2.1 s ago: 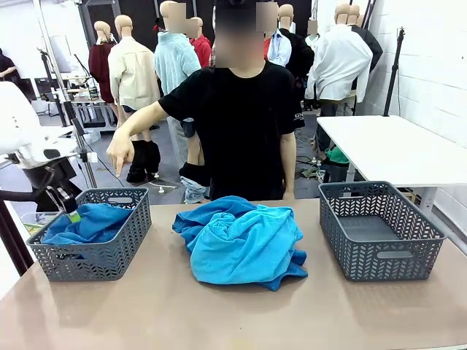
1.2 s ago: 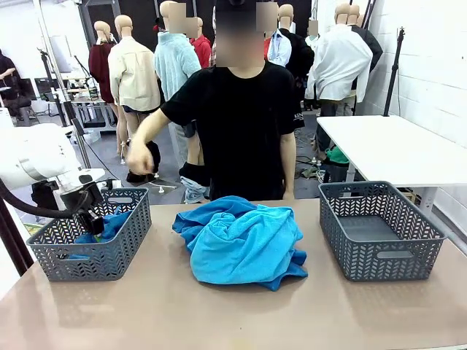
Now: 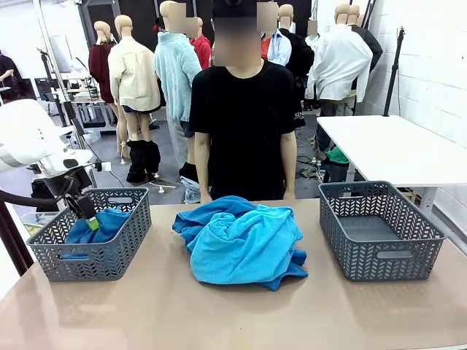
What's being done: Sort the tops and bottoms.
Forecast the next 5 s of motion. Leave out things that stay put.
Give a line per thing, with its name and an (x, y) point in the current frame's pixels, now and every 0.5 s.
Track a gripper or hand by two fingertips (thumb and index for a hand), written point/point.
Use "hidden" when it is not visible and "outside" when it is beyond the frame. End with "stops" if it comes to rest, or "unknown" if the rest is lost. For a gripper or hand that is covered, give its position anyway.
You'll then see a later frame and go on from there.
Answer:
robot's left gripper: (93, 229)/(84, 223) (85, 218)/(75, 208) (70, 195)/(60, 180) (63, 198)/(54, 182) (63, 195)/(53, 179) (33, 163)/(18, 147) outside outside stops
robot's right gripper: outside outside outside outside outside outside/(427, 127) (355, 79)/(324, 90) (281, 124)/(262, 143) (261, 176)/(248, 198) (262, 209)/(253, 232) (263, 208)/(254, 232)

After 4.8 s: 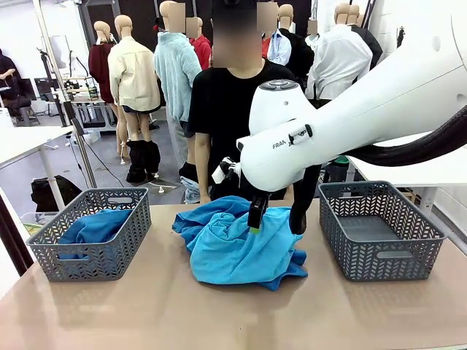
turquoise towel: (245, 246) (245, 246) (245, 246) (245, 246) (245, 246) (245, 246) (245, 246) (245, 238) (262, 192) (283, 150) (242, 129)
robot's right gripper: (263, 208)/(253, 232) (260, 207)/(251, 231) (244, 206)/(237, 228) (246, 211)/(241, 232) (246, 214)/(241, 233) (242, 222)/(241, 231) (242, 225)/(242, 226) (245, 198)/(245, 199) (261, 98)/(260, 99) outside outside

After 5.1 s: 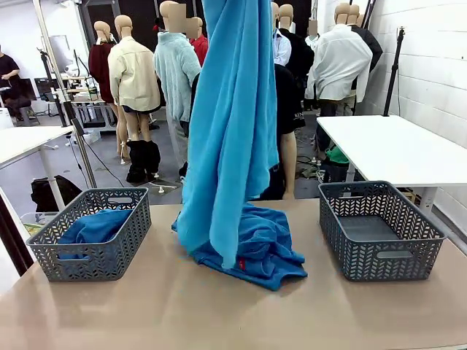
turquoise towel: (231, 125) (261, 122) (236, 130) (254, 125) (248, 129) (243, 129) (244, 129) (229, 118) (137, 108) (72, 136) (110, 121)
hand on the left: outside (169, 143)/(158, 153) (117, 166)/(106, 182) (112, 167)/(100, 183) (104, 170)/(94, 187) (107, 169)/(96, 186) (113, 165)/(102, 182) (118, 162)/(107, 178) (120, 161)/(109, 176) (123, 160)/(111, 176) outside

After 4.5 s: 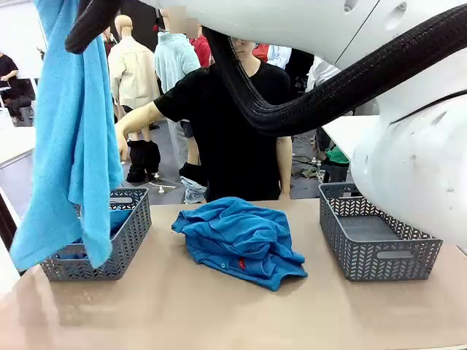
turquoise towel: (72, 136) (110, 121) (88, 133) (108, 129) (51, 120) (98, 127) (102, 128) (93, 136) (93, 152) (94, 167) (100, 194)
hand on the left: (123, 160)/(111, 176) outside outside outside (107, 163)/(110, 177) outside (113, 160)/(115, 175) outside outside outside outside
robot's right gripper: outside outside outside (74, 11)/(72, 11) outside (79, 21)/(77, 20) (81, 15)/(79, 14) (81, 16)/(79, 15) (82, 34)/(80, 33) (70, 64)/(69, 64) (104, 141)/(102, 140)

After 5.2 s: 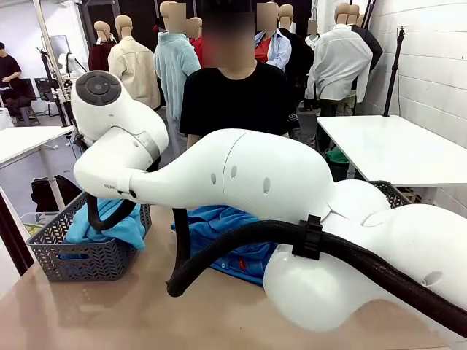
turquoise towel: (104, 208) (103, 209) (103, 211) (105, 223) (106, 226) stops
robot's right gripper: (107, 156)/(105, 156) (108, 161)/(107, 161) (111, 167)/(109, 167) (111, 213)/(109, 213) (126, 236)/(124, 236) (114, 230)/(113, 230) (106, 219)/(93, 220) (110, 200)/(80, 203) (118, 175)/(82, 182) (118, 179)/(83, 186) (139, 167)/(105, 173)

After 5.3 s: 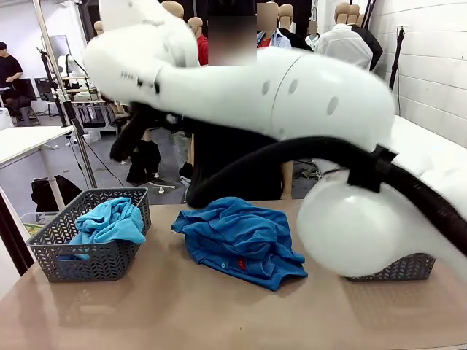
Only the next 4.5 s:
robot's left gripper: outside outside outside outside outside outside outside (3, 134)/outside (122, 130)/(109, 109) (134, 138)/(122, 117)
robot's right gripper: (174, 143)/(140, 149) (227, 153)/(193, 162) (219, 153)/(184, 162) (300, 149)/(265, 161) (387, 202)/(345, 203) (375, 190)/(335, 196) (407, 165)/(374, 174) stops

